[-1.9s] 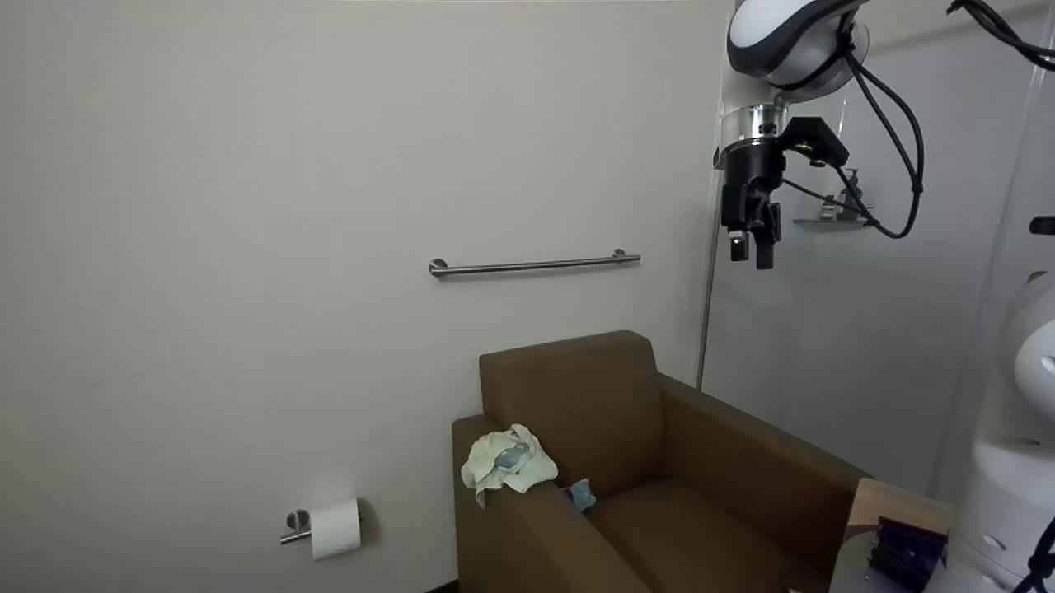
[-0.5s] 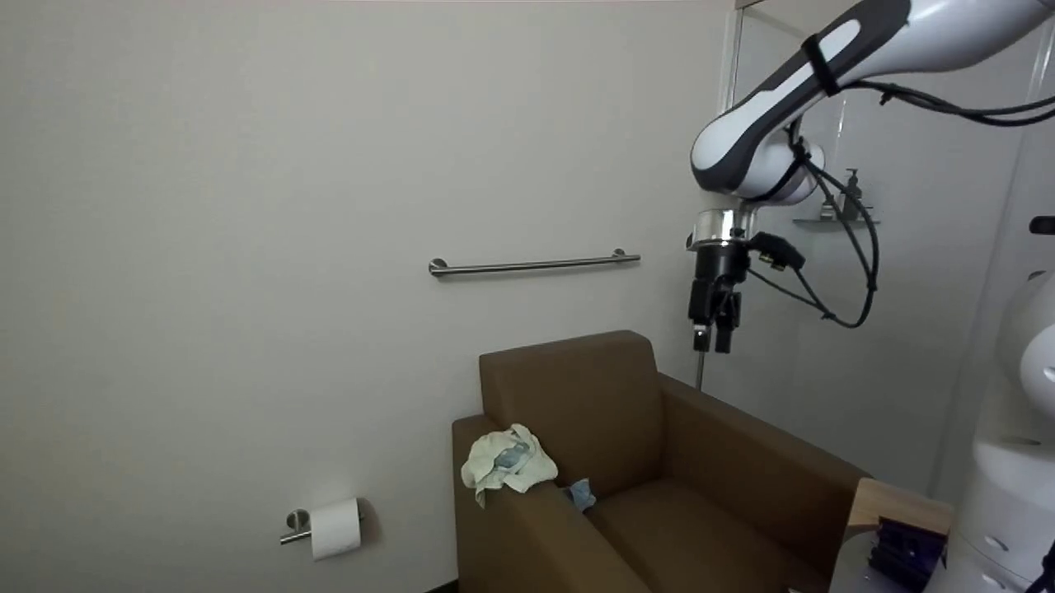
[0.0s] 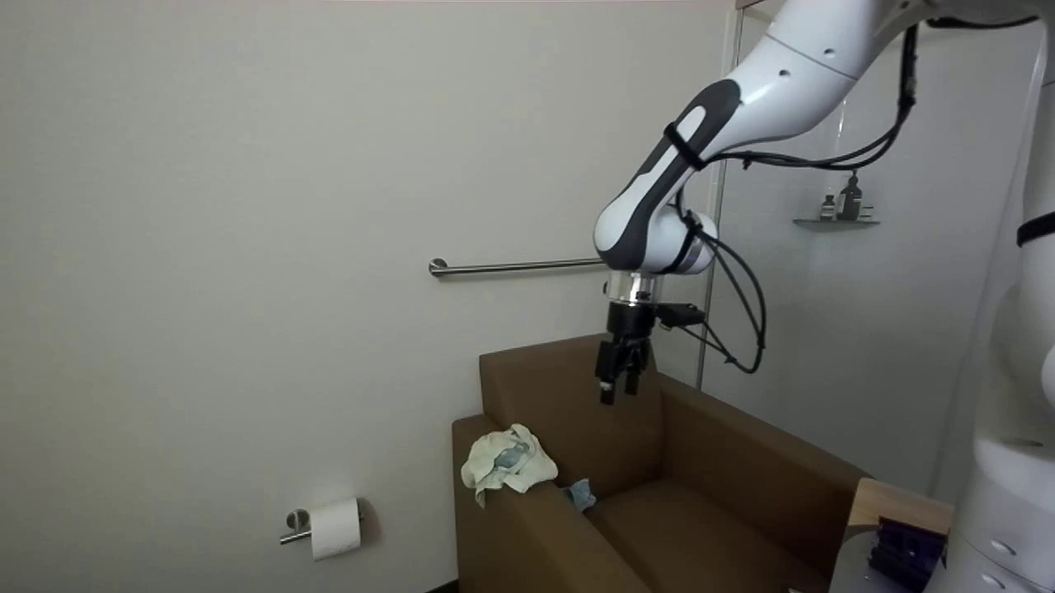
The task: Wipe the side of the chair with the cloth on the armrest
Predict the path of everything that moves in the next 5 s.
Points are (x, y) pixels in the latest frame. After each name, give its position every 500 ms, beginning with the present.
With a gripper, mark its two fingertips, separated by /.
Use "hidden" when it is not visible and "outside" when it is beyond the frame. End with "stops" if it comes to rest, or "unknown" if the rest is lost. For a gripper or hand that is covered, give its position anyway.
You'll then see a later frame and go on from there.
gripper: (630, 396)/(607, 405) (555, 383)/(527, 404) (549, 382)/(520, 403) (536, 395)/(506, 415) (536, 432)/(508, 454) (531, 444)/(505, 470) (542, 478)/(518, 497) (535, 482)/(520, 492) (516, 433)/(489, 453) (525, 428)/(497, 448) (530, 453)/(500, 472)

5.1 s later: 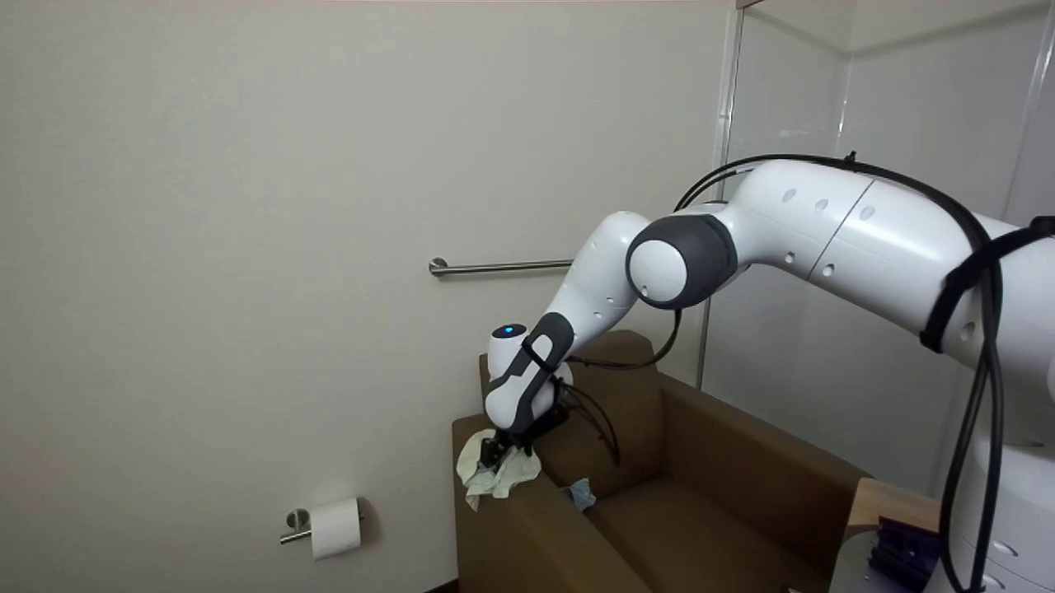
white and blue cloth: (496, 466) (490, 468) (493, 474) (499, 453) (495, 434) (484, 453) (480, 501) (478, 555) (490, 557) (503, 556) (528, 564)
gripper: (528, 455)/(499, 473) (512, 463)/(496, 473) (511, 470)/(504, 475) (519, 430)/(514, 435) (511, 404)/(507, 410) (501, 422)/(498, 428) (466, 468)/(465, 476) (479, 528)/(481, 536) (493, 489)/(495, 497) (506, 504)/(509, 511) (531, 558)/(536, 565)

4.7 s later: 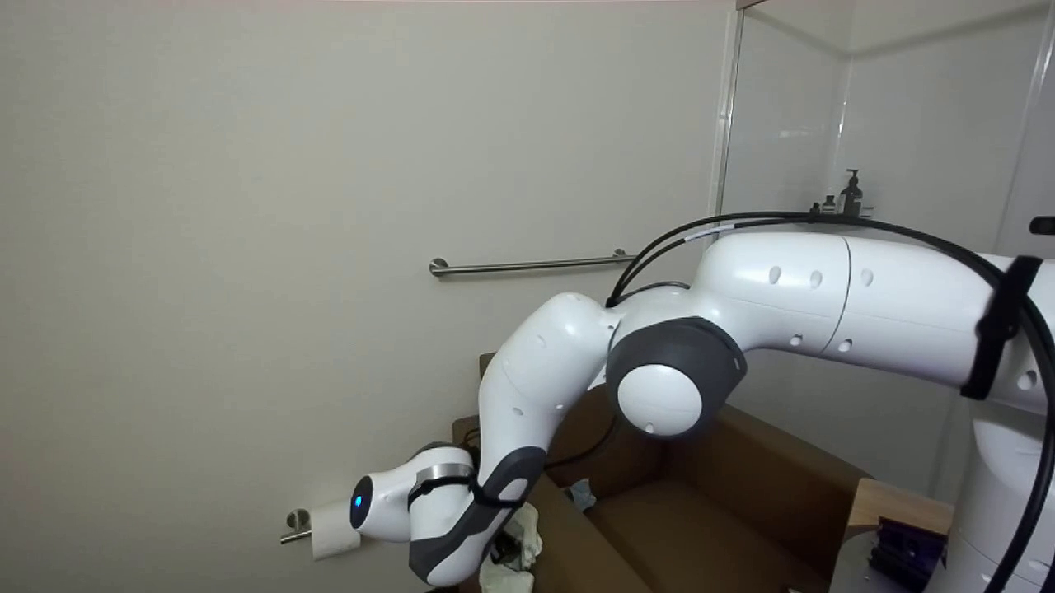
white and blue cloth: (509, 555) (544, 572) (574, 586) (542, 563) (467, 536) (438, 549) hidden hidden (552, 588) (541, 574) (525, 554)
gripper: (515, 527)/(519, 534) (549, 587)/outside outside (545, 564)/(549, 569) (474, 482)/(475, 487) (459, 544)/(461, 552) (483, 560)/(488, 567) (532, 583)/(538, 589) outside outside (530, 536)/(535, 539)

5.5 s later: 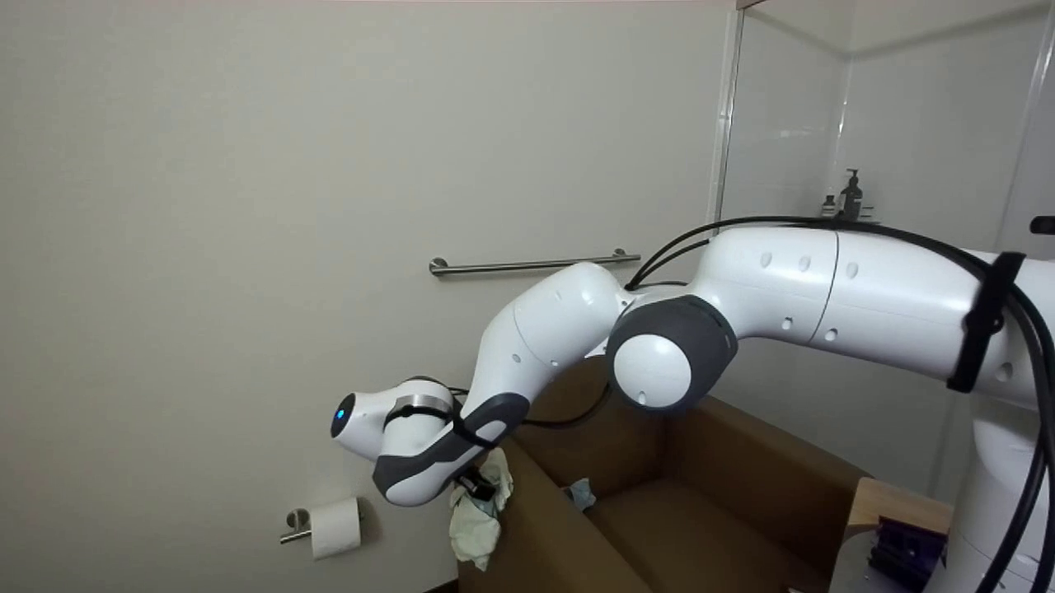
white and blue cloth: (480, 509) (460, 542) hidden (511, 568) hidden hidden (549, 569) (518, 565) (486, 561) (473, 556) (481, 550)
gripper: (490, 480)/(494, 485) (464, 511)/(469, 517) (452, 535)/(459, 540) (507, 529)/(514, 534) (525, 543)/(532, 547) (553, 556)/(560, 559) (563, 551)/(569, 553) (517, 517)/(521, 519) (483, 535)/(487, 539) stops

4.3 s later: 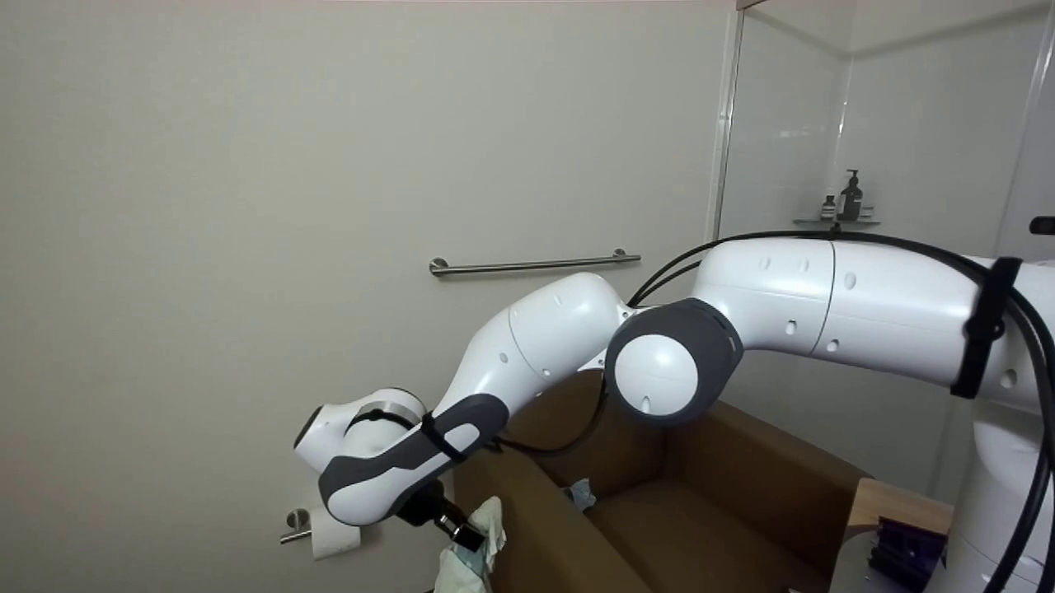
white and blue cloth: (470, 558) (478, 553) (485, 548) (499, 556) (518, 571) (532, 576) (544, 580) (524, 552) (481, 537) hidden hidden
gripper: (483, 535)/(486, 539) (480, 541)/(483, 546) (495, 524)/(498, 530) (512, 520)/(515, 526) (532, 550)/(536, 556) (547, 571)/(552, 576) (553, 575)/(559, 577) (535, 531)/(539, 533) (495, 502)/(498, 506) (501, 530)/(505, 535) (525, 556)/(531, 560)

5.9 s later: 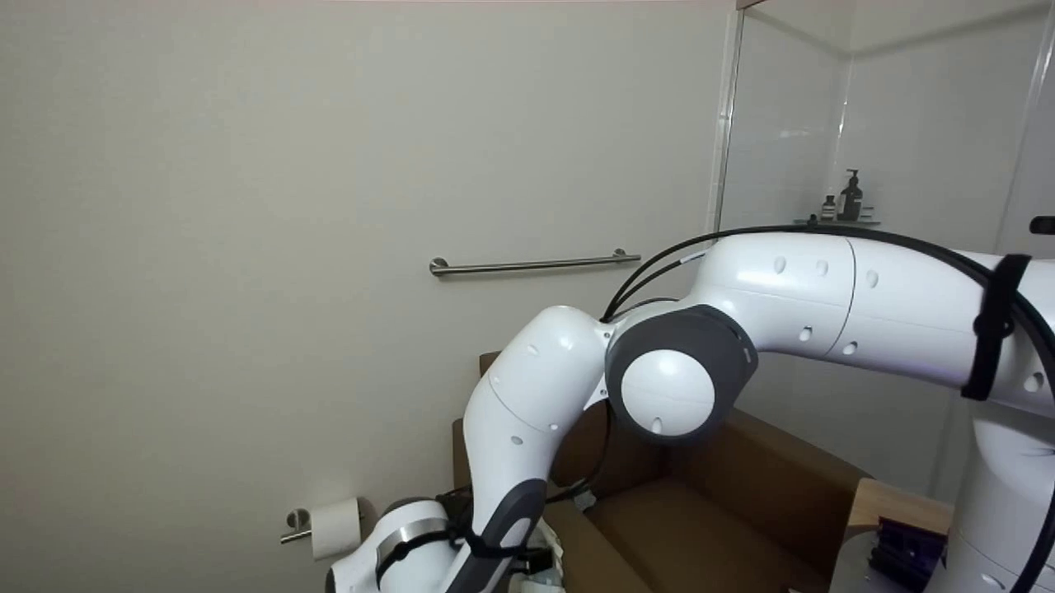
white and blue cloth: (537, 573) (538, 508) (543, 462) (552, 472) (535, 479) (519, 485) (522, 478) stops
gripper: (544, 548)/(550, 550) (539, 471)/(543, 472) (568, 428)/(571, 429) (572, 463)/(573, 463) (533, 480)/(533, 481) (539, 480)/(537, 481) (543, 475)/(539, 476) (552, 470)/(547, 470) (561, 464)/(542, 467) (562, 429)/(533, 436) (559, 396)/(531, 408)

